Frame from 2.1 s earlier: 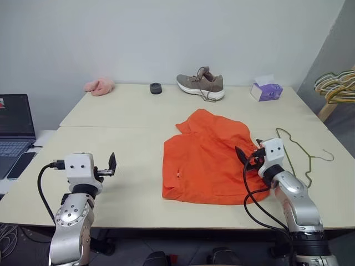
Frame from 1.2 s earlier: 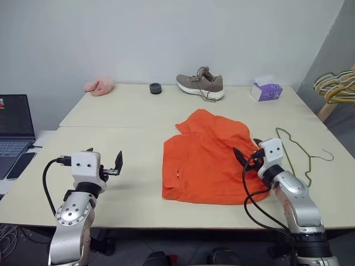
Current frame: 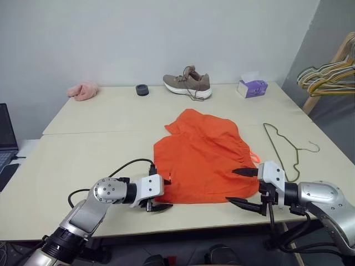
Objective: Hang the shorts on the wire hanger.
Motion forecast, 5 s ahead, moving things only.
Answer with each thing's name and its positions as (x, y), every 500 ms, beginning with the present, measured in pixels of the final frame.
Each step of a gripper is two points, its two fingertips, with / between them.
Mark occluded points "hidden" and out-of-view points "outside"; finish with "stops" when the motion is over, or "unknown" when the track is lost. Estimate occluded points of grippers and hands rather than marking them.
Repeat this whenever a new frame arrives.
orange shorts: (203, 160) (201, 155) (197, 148) (185, 120) (166, 62) (159, 122) (166, 171) (169, 182) (169, 190) (169, 193) (165, 195)
olive green wire hanger: (287, 151) (282, 149) (277, 147) (277, 146) (270, 141) (267, 143) (281, 148) (284, 149) (286, 151) (287, 152) (280, 149)
left gripper: (171, 183)/(174, 205) (170, 178)/(170, 187) (163, 164)/(164, 168) (139, 129)/(140, 131) (104, 48)/(106, 51) (108, 124)/(110, 127) (120, 220)/(121, 223) (124, 239)/(125, 242) (129, 233)/(132, 239) (145, 174)/(152, 195) (163, 151)/(170, 174)
right gripper: (231, 171)/(225, 198) (240, 170)/(238, 189) (235, 162)/(238, 172) (227, 116)/(228, 120) (214, 49)/(214, 54) (206, 128)/(206, 132) (211, 188)/(214, 194) (220, 206)/(223, 213) (218, 203)/(221, 218) (218, 156)/(213, 180) (271, 140)/(253, 149)

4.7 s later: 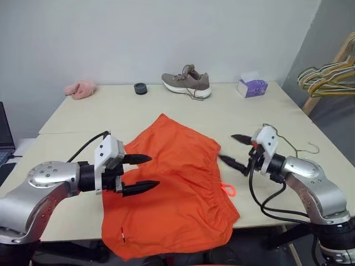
orange shorts: (169, 194) (162, 196) stops
olive green wire hanger: (287, 152) (276, 146) (272, 148) (269, 150) (246, 136) (208, 126) (187, 132) (182, 133) (181, 139) (185, 149) (189, 155)
left gripper: (153, 158)/(160, 182) (169, 145)/(176, 168) (169, 145)/(176, 168) (170, 145)/(176, 168) (150, 133)/(161, 150) (142, 129)/(154, 141) (155, 148)/(162, 160) (157, 156)/(160, 163) (157, 163)/(158, 166) (157, 166)/(157, 170) (159, 170)/(159, 173)
right gripper: (231, 136)/(218, 155) (297, 143)/(277, 145) (291, 145)/(274, 149) (284, 148)/(271, 154) (254, 133)/(252, 136) (220, 115)/(220, 118) (199, 118)/(199, 122) (195, 120)/(193, 129) (204, 125)/(200, 144) (215, 146)/(213, 169) (215, 166)/(214, 177)

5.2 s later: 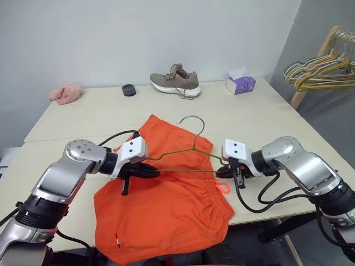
orange shorts: (162, 196) (161, 196) (157, 198) (152, 199) (152, 199) (152, 199) (151, 199) (151, 198) (147, 194) (149, 194) (146, 188)
olive green wire hanger: (190, 157) (204, 158) (242, 171) (253, 182) (244, 183) (250, 187) (244, 189) (236, 191) (217, 173) (218, 183) (205, 156)
left gripper: (160, 171)/(160, 174) (154, 151)/(159, 167) (151, 159)/(156, 177) (151, 163)/(156, 182) (149, 163)/(155, 181) (152, 166)/(157, 186) (151, 164)/(156, 184) (146, 162)/(153, 181) (139, 153)/(148, 171) (134, 147)/(144, 163) (134, 146)/(145, 162)
right gripper: (216, 171)/(215, 175) (229, 179)/(227, 182) (262, 201)/(261, 203) (272, 217)/(270, 219) (264, 219)/(262, 222) (268, 226)/(266, 229) (262, 227)/(261, 230) (256, 228)/(255, 231) (229, 210)/(228, 213) (232, 218)/(231, 221) (211, 188)/(210, 190)

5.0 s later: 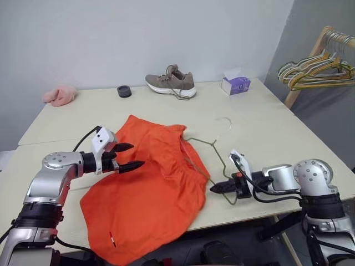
orange shorts: (146, 188) (145, 187) (145, 181) (143, 182) (141, 182) (140, 186) (138, 188) (136, 190) stops
olive green wire hanger: (205, 156) (199, 158) (192, 129) (182, 132) (179, 130) (178, 138) (176, 142) (173, 146) (173, 148) (169, 138) (168, 130)
left gripper: (134, 146)/(145, 162) (129, 137)/(141, 150) (129, 139)/(141, 152) (127, 139)/(140, 153) (123, 131)/(135, 147) (121, 121)/(131, 140) (128, 130)/(137, 147) (135, 140)/(144, 154) (139, 150)/(142, 155) (138, 148)/(139, 150) (137, 145)/(139, 147)
right gripper: (211, 188)/(210, 190) (211, 191)/(210, 193) (200, 157)/(200, 160) (198, 156)/(197, 158) (197, 148)/(197, 150) (201, 150)/(200, 152) (199, 151)/(199, 153) (198, 152)/(197, 154) (206, 150)/(204, 160) (207, 152)/(197, 168) (199, 155)/(189, 167)

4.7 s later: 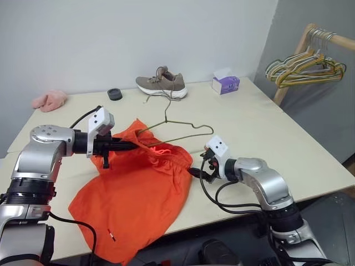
orange shorts: (133, 190) (136, 190) (140, 189) (149, 190) (153, 191) (156, 192) (158, 193) (160, 193) (166, 191) (172, 191) (170, 192)
olive green wire hanger: (168, 132) (167, 129) (166, 127) (164, 132) (160, 141) (156, 151) (157, 154) (159, 156) (167, 161) (171, 166) (172, 166)
left gripper: (138, 145)/(139, 147) (137, 145)/(139, 147) (137, 145)/(138, 147) (134, 154)/(135, 155) (128, 165)/(129, 167) (123, 176)/(124, 178) (121, 174)/(122, 176) (120, 170)/(121, 172) (129, 174)/(130, 177) (135, 176)/(136, 178) (136, 177)/(137, 179)
right gripper: (200, 155)/(187, 170) (199, 156)/(191, 166) (197, 157)/(194, 162) (204, 155)/(203, 157) (206, 154)/(205, 156) (209, 154)/(208, 156) (209, 155)/(209, 157) (211, 155)/(210, 157) (207, 151)/(206, 164) (209, 148)/(207, 175) (200, 159)/(198, 181)

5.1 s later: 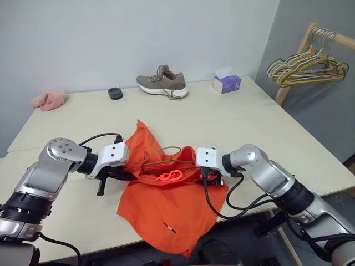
orange shorts: (170, 192) (172, 190) (186, 189) (213, 183) (240, 178) (268, 172) (298, 158) (328, 144) (342, 139) (341, 143) (340, 145)
olive green wire hanger: (172, 166) (178, 163) (192, 158) (232, 151) (271, 144) (293, 144) hidden hidden hidden hidden hidden
left gripper: (136, 177)/(137, 179) (142, 171)/(143, 173) (141, 145)/(146, 162) (168, 140)/(173, 160) (195, 135)/(200, 159) (219, 126)/(226, 152) (233, 114)/(244, 141) (247, 102)/(263, 131) (255, 102)/(271, 133) (257, 106)/(274, 138) (255, 106)/(271, 137)
right gripper: (197, 161)/(195, 182) (199, 165)/(199, 168) (217, 163)/(216, 166) (248, 165)/(247, 168) (278, 168)/(277, 170) (298, 172)/(297, 175) outside outside outside outside outside

